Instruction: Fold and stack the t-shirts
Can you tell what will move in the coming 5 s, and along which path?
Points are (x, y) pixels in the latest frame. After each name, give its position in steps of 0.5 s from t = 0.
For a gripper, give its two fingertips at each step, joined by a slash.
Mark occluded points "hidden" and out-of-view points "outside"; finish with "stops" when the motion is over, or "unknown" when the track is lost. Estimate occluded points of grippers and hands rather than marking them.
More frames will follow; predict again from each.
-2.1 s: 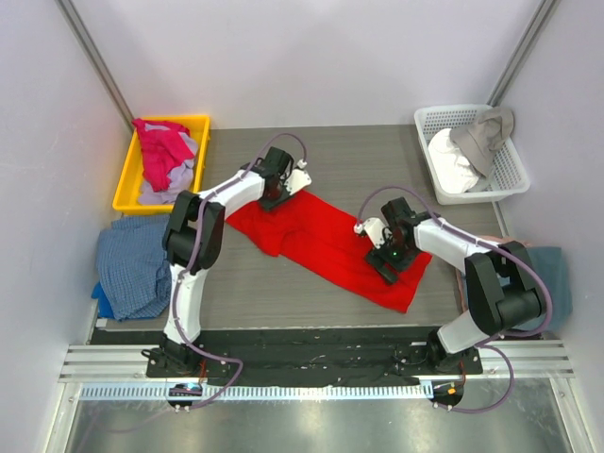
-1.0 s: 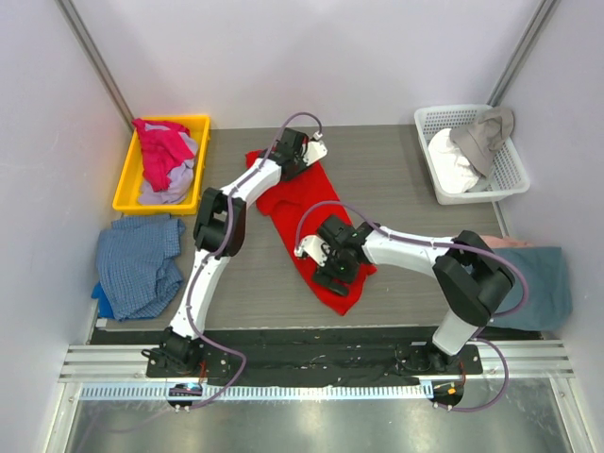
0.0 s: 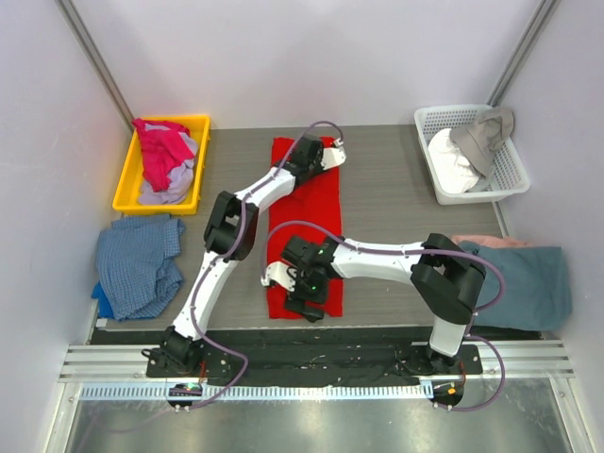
robot's left gripper: (302, 158)/(307, 170) (305, 157)/(311, 171) (293, 141)/(301, 158) (262, 188)/(274, 210) (264, 258)/(270, 279) (259, 284)/(263, 303) (258, 296)/(262, 315) (269, 300)/(272, 318) (272, 309)/(272, 309) stops
robot's right gripper: (311, 320)/(313, 298) (310, 322)/(311, 298) (313, 308)/(316, 278) (334, 291)/(344, 263) (337, 301)/(345, 274) (334, 306)/(340, 280) (339, 312)/(344, 286) (336, 306)/(341, 280) (336, 309)/(340, 283) (334, 323)/(335, 297) (334, 326)/(334, 302)

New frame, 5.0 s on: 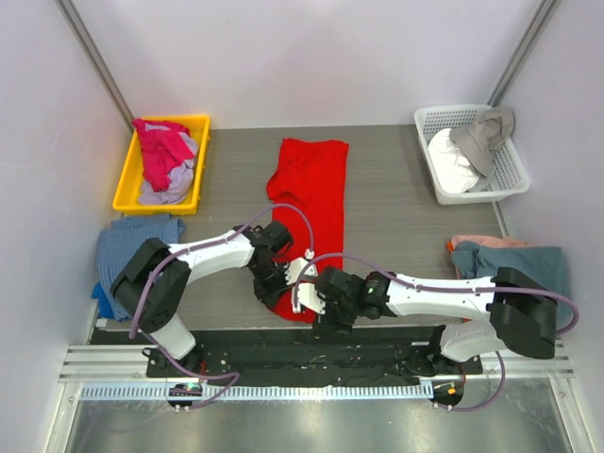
red t-shirt: (308, 230) (308, 230) (308, 230) (308, 228) (307, 219) (307, 212) (307, 206) (307, 202) (307, 200) stops
robot's left gripper: (273, 307)/(273, 307) (272, 308)/(272, 308) (268, 310)/(268, 310) (266, 303)/(266, 303) (268, 278)/(268, 278) (273, 245)/(273, 245) (278, 223)/(278, 223) (279, 208)/(279, 208) (275, 205)/(276, 205) (274, 199)/(276, 202) (274, 185)/(278, 191)
robot's right gripper: (334, 326)/(334, 302) (334, 322)/(334, 308) (333, 314)/(333, 314) (333, 306)/(333, 306) (335, 280)/(335, 280) (342, 252)/(342, 252) (340, 232)/(340, 232) (340, 220)/(340, 220) (338, 217)/(338, 217) (336, 215)/(337, 212) (337, 209)/(341, 198)

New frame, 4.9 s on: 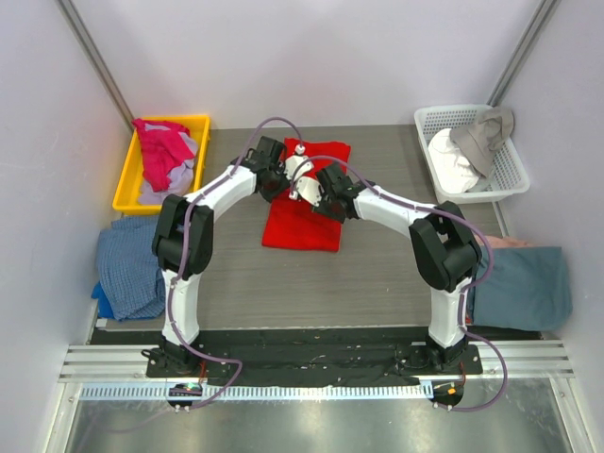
red t-shirt: (307, 197) (307, 197) (307, 197) (307, 197) (307, 197) (307, 198) (306, 200) (305, 202) (303, 211) (299, 229) (300, 228)
robot's left gripper: (275, 193)/(277, 197) (269, 176)/(275, 184) (259, 185)/(272, 200) (258, 216)/(269, 232) (262, 225)/(273, 240) (265, 227)/(275, 240) (270, 238)/(277, 250) (272, 246)/(274, 249) (268, 259)/(268, 259) (253, 290)/(253, 290) (259, 250)/(259, 250)
robot's right gripper: (337, 213)/(341, 204) (341, 199)/(347, 187) (343, 201)/(358, 182) (337, 249)/(348, 227) (332, 257)/(342, 237) (329, 261)/(337, 243) (329, 258)/(336, 241) (332, 253)/(332, 251) (329, 264)/(329, 264) (319, 292)/(319, 292) (325, 265)/(325, 265)

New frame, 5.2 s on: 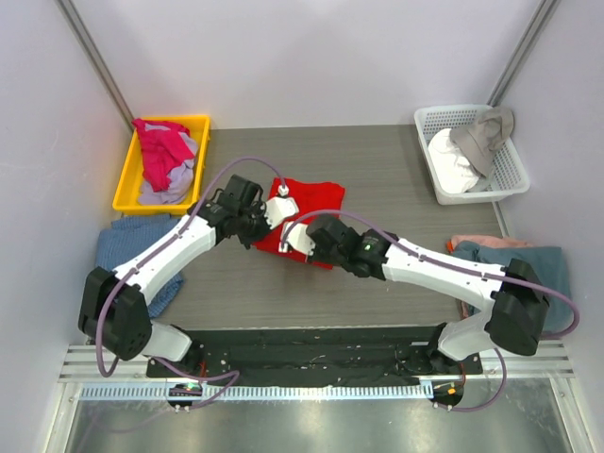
red t-shirt: (301, 223) (299, 217) (299, 206) (300, 196) (302, 186) (304, 181) stops
robot's left gripper: (261, 236)/(261, 236) (271, 202)/(271, 202) (275, 189)/(275, 189) (279, 175)/(279, 175) (278, 163)/(279, 163) (281, 153)/(282, 154) (272, 147)/(280, 157) (274, 146)/(282, 155) (273, 154)/(282, 162) (269, 150)/(279, 157) (247, 157)/(256, 163)
robot's right gripper: (329, 244)/(329, 244) (335, 214)/(335, 214) (334, 205)/(334, 205) (338, 193)/(338, 193) (338, 179)/(338, 179) (342, 173)/(342, 173) (343, 186)/(347, 178) (343, 174)/(349, 163) (342, 172)/(348, 161) (331, 173)/(341, 160) (330, 156)/(342, 146)

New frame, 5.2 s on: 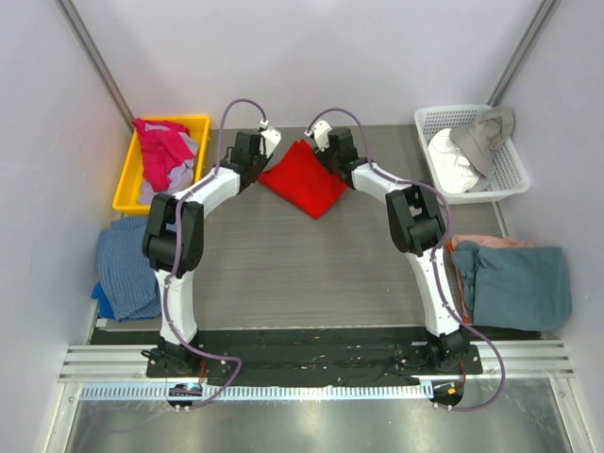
red t-shirt: (306, 178) (306, 178) (306, 178) (306, 178) (306, 178) (306, 179) (305, 182) (304, 187) (308, 195) (335, 213) (386, 238)
robot's left gripper: (242, 163)/(252, 169) (242, 165)/(251, 171) (255, 143)/(266, 152) (270, 162)/(280, 174) (273, 161)/(283, 173) (275, 169)/(284, 181) (275, 177)/(284, 188) (279, 188)/(287, 200) (280, 193)/(288, 204) (278, 184)/(286, 196) (274, 176)/(283, 188)
robot's right gripper: (328, 161)/(340, 151) (330, 158)/(341, 149) (343, 147)/(360, 137) (350, 187)/(369, 183) (333, 201)/(349, 200) (328, 204)/(342, 205) (323, 198)/(337, 199) (321, 195)/(333, 197) (328, 203)/(329, 203) (359, 213)/(360, 212) (406, 226)/(408, 225)

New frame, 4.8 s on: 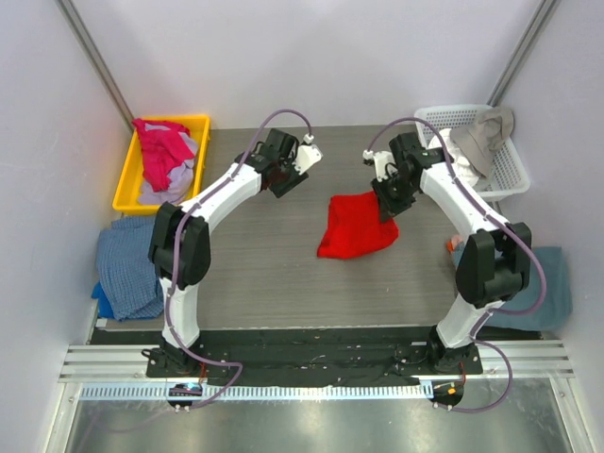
red t-shirt: (358, 226) (416, 250) (454, 263) (484, 272) (500, 278) (515, 279) (522, 284) stops
robot's left gripper: (275, 177)/(284, 189) (272, 175)/(281, 188) (273, 178)/(282, 190) (273, 184)/(282, 196) (275, 185)/(284, 198) (276, 191)/(284, 203) (276, 190)/(284, 202) (274, 196)/(282, 207) (256, 198)/(279, 213) (240, 187)/(270, 196) (235, 173)/(267, 183)
robot's right gripper: (383, 219)/(385, 219) (435, 240)/(437, 239) (476, 253)/(478, 253) (523, 268)/(525, 267) (543, 278)/(545, 278) (561, 279)/(563, 278) (562, 286)/(586, 278) (537, 246)/(564, 239) (414, 195)/(438, 185) (374, 184)/(398, 175) (363, 184)/(387, 175)

